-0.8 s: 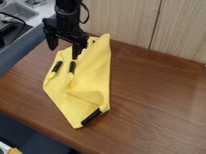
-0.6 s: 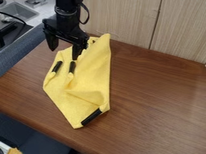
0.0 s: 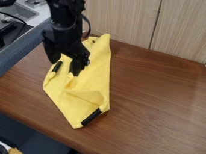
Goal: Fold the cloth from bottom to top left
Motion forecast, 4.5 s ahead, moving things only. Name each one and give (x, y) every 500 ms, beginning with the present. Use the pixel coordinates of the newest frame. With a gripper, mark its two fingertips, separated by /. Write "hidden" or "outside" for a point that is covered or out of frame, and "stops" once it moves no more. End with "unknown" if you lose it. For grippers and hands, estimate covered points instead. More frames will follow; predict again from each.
yellow cloth: (81, 80) (81, 80) (82, 80) (82, 80) (82, 80) (82, 75) (81, 68) (81, 66) stops
black robot gripper: (53, 64)/(75, 76) (69, 86)/(90, 101) (74, 98)/(89, 109) (78, 109)/(87, 117) (83, 121)/(86, 125) (81, 102)/(84, 105) (78, 73)/(81, 76) (77, 62)/(80, 64) (75, 65)/(78, 67) (69, 63)/(79, 69)

